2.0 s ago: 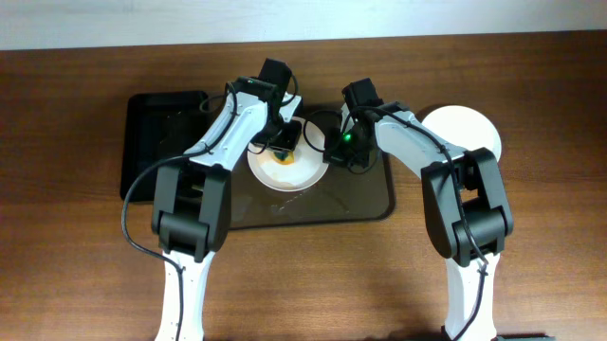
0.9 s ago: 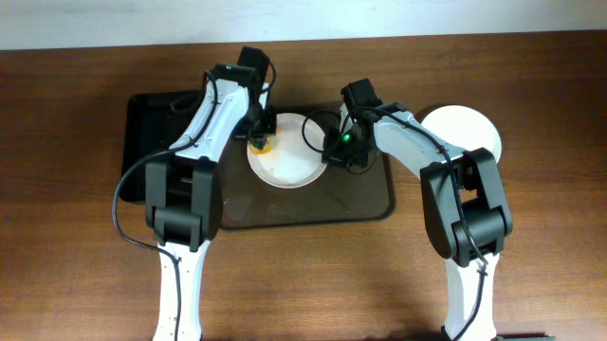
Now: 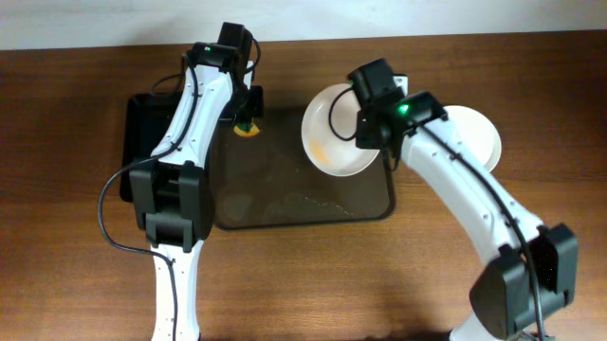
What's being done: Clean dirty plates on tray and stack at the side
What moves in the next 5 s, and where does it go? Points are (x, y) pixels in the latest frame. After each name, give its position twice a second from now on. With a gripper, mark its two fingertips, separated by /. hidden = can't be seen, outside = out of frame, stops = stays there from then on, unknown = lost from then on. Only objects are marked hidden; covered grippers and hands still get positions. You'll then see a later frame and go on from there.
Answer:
white plate: (341, 130) (347, 107) (351, 103) (358, 129) (442, 130) (465, 136) (458, 139) stops
yellow and green sponge: (248, 125) (248, 124) (248, 124) (248, 124) (248, 124) (248, 124) (241, 126) (185, 133) (156, 155) (158, 165) (157, 164)
robot's left gripper: (249, 119)/(249, 119) (251, 118)/(251, 118) (251, 118)/(251, 118) (251, 117)/(251, 117) (251, 117)/(251, 117) (251, 117)/(251, 117) (251, 117)/(251, 117) (184, 127)/(184, 127) (165, 156)/(166, 156) (143, 157)/(183, 145) (115, 106)/(164, 90)
robot's right gripper: (384, 131)/(384, 131) (378, 115)/(379, 115) (380, 111)/(381, 111) (402, 132)/(403, 132) (511, 146)/(511, 146) (500, 162)/(501, 162) (468, 154)/(480, 164) (424, 126)/(445, 137) (383, 130)/(413, 137) (384, 132)/(414, 139) (397, 110)/(430, 116)

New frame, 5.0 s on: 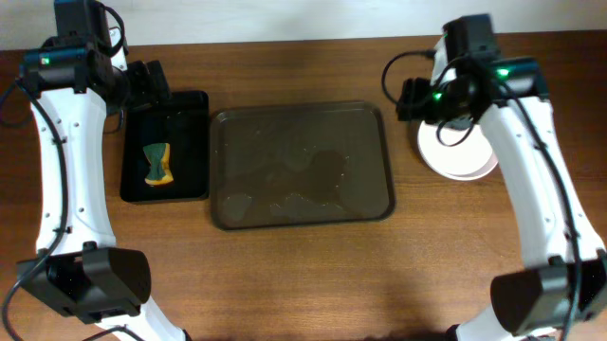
robot's left gripper: (115, 106)/(164, 90) (115, 107)/(164, 90) (115, 107)/(164, 90) (116, 107)/(164, 91) (116, 108)/(165, 91) (116, 108)/(165, 91) (116, 108)/(165, 91) (116, 108)/(165, 91) (80, 77)/(139, 59) (89, 192)/(150, 177) (115, 220)/(170, 207)
robot's right gripper: (397, 110)/(430, 116) (440, 110)/(501, 118) (469, 150)/(538, 158) (466, 154)/(531, 155) (441, 196)/(495, 192) (434, 197)/(486, 193) (423, 207)/(471, 203) stops

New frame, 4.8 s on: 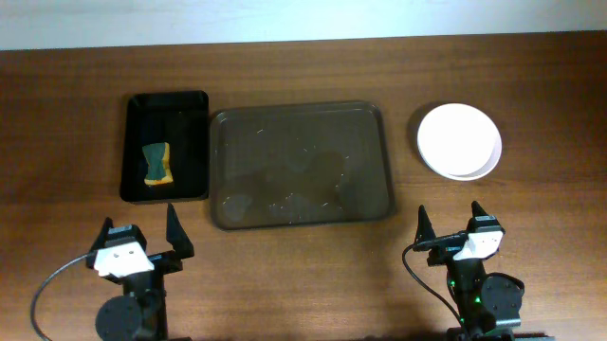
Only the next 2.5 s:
robot's left gripper: (111, 218)/(167, 205) (124, 218)/(178, 207) (132, 222)/(184, 214) stops

